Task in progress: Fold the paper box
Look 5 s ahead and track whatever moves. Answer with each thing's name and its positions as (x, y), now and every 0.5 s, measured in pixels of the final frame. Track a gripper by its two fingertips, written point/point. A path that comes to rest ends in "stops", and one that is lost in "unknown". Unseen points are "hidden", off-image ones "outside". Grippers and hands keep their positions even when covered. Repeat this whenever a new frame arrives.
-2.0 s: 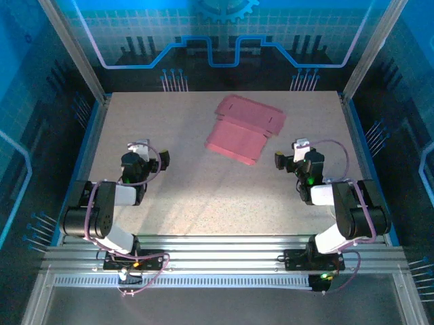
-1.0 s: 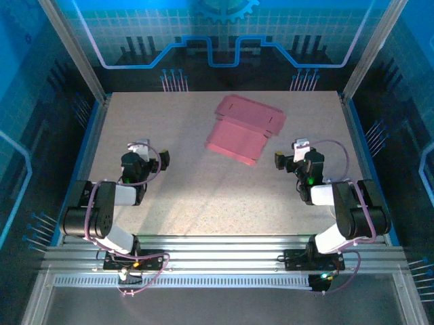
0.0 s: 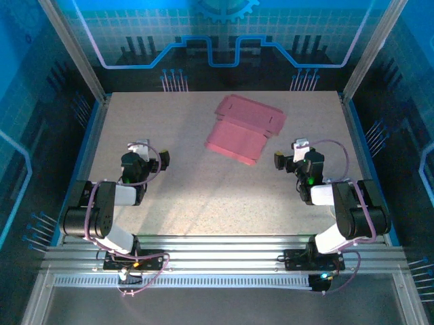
pink and white flat paper box: (245, 129) (245, 129) (245, 129) (245, 129) (245, 129) (245, 129) (246, 134) (244, 161) (245, 166) stops
robot's left gripper: (142, 151)/(164, 151) (142, 151)/(164, 151) (141, 141)/(165, 141) (166, 158)/(186, 154) (173, 168)/(191, 162) (173, 176)/(191, 168) (172, 177)/(190, 169) (172, 177)/(191, 170) (180, 169)/(199, 164) (202, 142)/(220, 141) (210, 141)/(227, 141)
robot's right gripper: (279, 152)/(301, 148) (279, 153)/(301, 149) (282, 139)/(307, 137) (255, 139)/(277, 138) (232, 144)/(253, 144) (229, 150)/(249, 152) (229, 160)/(250, 160) (228, 201)/(247, 193) (245, 186)/(267, 185) (242, 186)/(262, 190) (240, 191)/(259, 196)

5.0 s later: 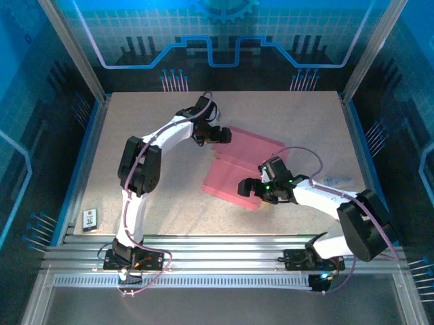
pink and white flat paper box: (243, 167) (243, 167) (243, 166) (243, 166) (239, 166) (211, 159) (185, 161) (184, 165) (197, 169) (207, 173) (207, 172)
robot's left gripper: (210, 141)/(227, 141) (210, 139)/(227, 141) (213, 141)/(229, 143) (220, 143)/(228, 144) (221, 144)/(224, 145) (188, 135)/(191, 135) (156, 130)/(160, 130) (205, 144)/(212, 145) (224, 145)/(248, 144) (192, 169)/(214, 161) (187, 193)/(206, 181)
robot's right gripper: (240, 191)/(259, 196) (239, 192)/(258, 197) (239, 192)/(258, 197) (239, 192)/(258, 197) (239, 193)/(258, 197) (240, 180)/(259, 181) (245, 183)/(265, 184) (249, 183)/(270, 185) (259, 179)/(279, 182) (240, 164)/(259, 165) (214, 142)/(233, 143)

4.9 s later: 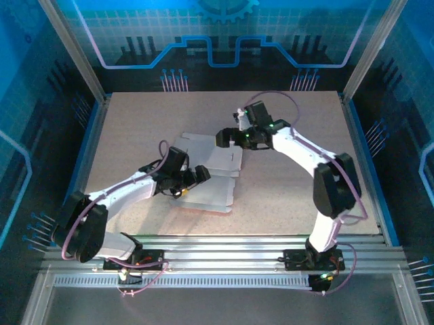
pink and white flat paper box: (207, 172) (207, 172) (210, 172) (212, 171) (214, 171) (214, 171) (215, 171) (221, 173) (218, 178) stops
robot's left gripper: (188, 189)/(207, 178) (188, 193)/(205, 180) (189, 193)/(206, 180) (182, 177)/(199, 164) (186, 160)/(203, 149) (189, 185)/(208, 174) (187, 196)/(206, 183) (185, 188)/(203, 176) (183, 157)/(201, 146) (180, 162)/(198, 152) (188, 188)/(206, 176)
robot's right gripper: (218, 143)/(237, 144) (218, 147)/(237, 149) (229, 158)/(248, 160) (229, 176)/(250, 181) (215, 176)/(236, 176) (219, 150)/(239, 146) (220, 156)/(240, 152) (232, 169)/(252, 166) (226, 189)/(247, 188) (222, 172)/(243, 168) (228, 157)/(248, 153)

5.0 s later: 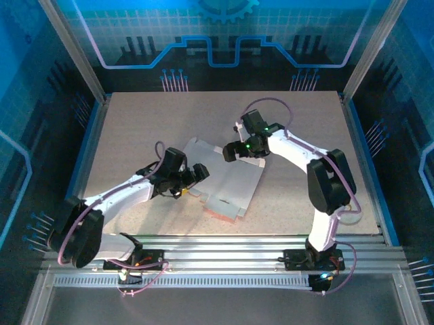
pink and white flat paper box: (218, 178) (219, 178) (221, 175) (225, 168) (226, 167) (226, 167) (226, 166) (227, 166) (226, 165) (228, 163) (229, 163)
robot's left gripper: (188, 188)/(206, 176) (190, 190)/(208, 178) (187, 182)/(204, 169) (198, 149)/(215, 139) (189, 150)/(208, 141) (181, 194)/(199, 184) (187, 200)/(205, 191) (195, 200)/(212, 190) (200, 197)/(217, 187) (205, 195)/(222, 185) (206, 193)/(223, 183)
robot's right gripper: (228, 157)/(248, 152) (235, 158)/(255, 155) (241, 167)/(261, 164) (241, 185)/(263, 187) (239, 181)/(260, 179) (233, 186)/(254, 185) (232, 192)/(252, 192) stops

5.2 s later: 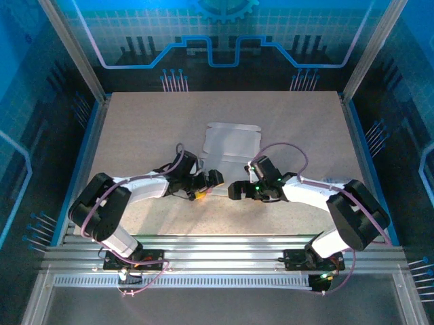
pink and white flat paper box: (230, 162) (218, 166) (210, 172) (207, 174) (208, 174) (208, 174) (207, 173) (206, 171) (206, 170) (206, 170) (218, 173)
robot's left gripper: (206, 193)/(222, 184) (192, 196)/(210, 185) (179, 180)/(196, 168) (175, 172)/(194, 161) (172, 172)/(192, 162) (172, 173)/(192, 164) (177, 170)/(196, 161) (180, 166)/(198, 157) (186, 163)/(204, 155) (188, 164)/(206, 157) (197, 160)/(216, 154)
robot's right gripper: (231, 194)/(250, 194) (223, 200)/(242, 197) (215, 206)/(234, 203) (210, 186)/(229, 184) (212, 188)/(232, 187) (213, 189)/(232, 188) (212, 189)/(231, 187) (211, 187)/(229, 186) (211, 187)/(229, 186) (211, 187)/(229, 186) (219, 191)/(238, 192)

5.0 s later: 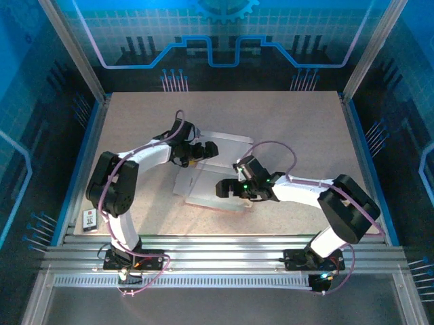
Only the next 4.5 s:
pink and white flat paper box: (218, 173) (219, 173) (220, 174) (220, 174) (222, 174) (232, 175) (241, 172) (244, 173) (246, 173) (251, 175)
robot's left gripper: (197, 160)/(216, 154) (182, 155)/(201, 148) (175, 179)/(194, 171) (197, 193)/(214, 182) (208, 205)/(227, 194) (205, 197)/(223, 185) (206, 159)/(224, 148) (213, 174)/(232, 165) (222, 184)/(241, 175) (213, 171)/(231, 160)
robot's right gripper: (219, 191)/(238, 192) (216, 185)/(235, 184) (226, 180)/(246, 178) (224, 152)/(244, 152) (222, 148)/(241, 148) (242, 161)/(262, 162) (245, 186)/(266, 189) (249, 169)/(270, 171) (252, 173)/(273, 174) (250, 189)/(270, 191)

